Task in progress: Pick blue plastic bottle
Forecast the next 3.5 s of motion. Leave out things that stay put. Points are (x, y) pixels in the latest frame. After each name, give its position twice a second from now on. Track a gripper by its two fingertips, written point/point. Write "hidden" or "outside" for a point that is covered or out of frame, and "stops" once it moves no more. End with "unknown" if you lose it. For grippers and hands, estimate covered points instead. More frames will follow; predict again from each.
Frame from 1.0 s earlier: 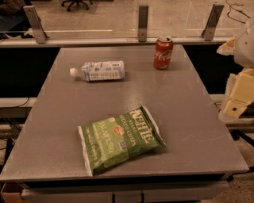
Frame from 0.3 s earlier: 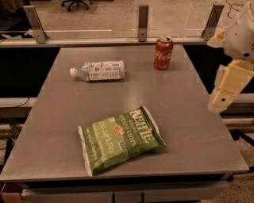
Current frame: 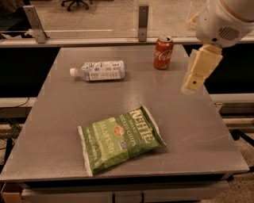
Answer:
robot gripper: (187, 92)/(188, 27) (150, 75)/(156, 19) (119, 68)/(129, 19) (103, 68)/(115, 25) (94, 74)/(106, 35) (93, 83)/(104, 47) (94, 83)/(102, 58) (95, 80)/(100, 65)

